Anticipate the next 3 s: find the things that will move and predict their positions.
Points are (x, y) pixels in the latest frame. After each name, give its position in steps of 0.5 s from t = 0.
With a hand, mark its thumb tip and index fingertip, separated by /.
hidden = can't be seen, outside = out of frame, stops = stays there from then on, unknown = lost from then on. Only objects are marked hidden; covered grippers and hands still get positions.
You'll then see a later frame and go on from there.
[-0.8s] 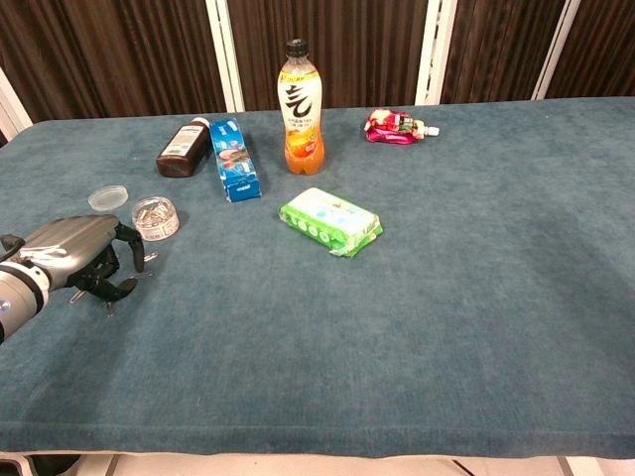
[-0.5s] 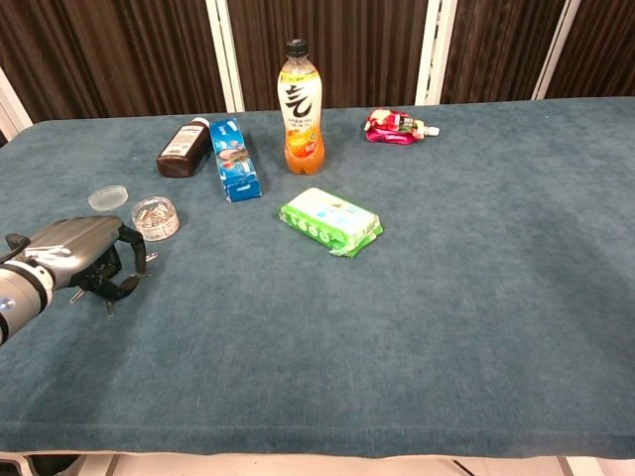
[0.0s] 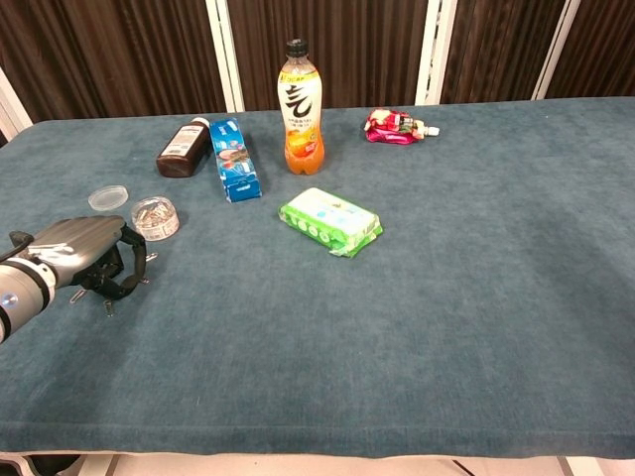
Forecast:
metal paper clip: (140, 280) (131, 244) (133, 213) (148, 199) (156, 213) stops
left robot hand: (135, 280)/(140, 275) (126, 245)/(130, 239) (127, 215)/(131, 209) (143, 201)/(147, 195) (149, 206)/(154, 190) (143, 194)/(152, 172) outside

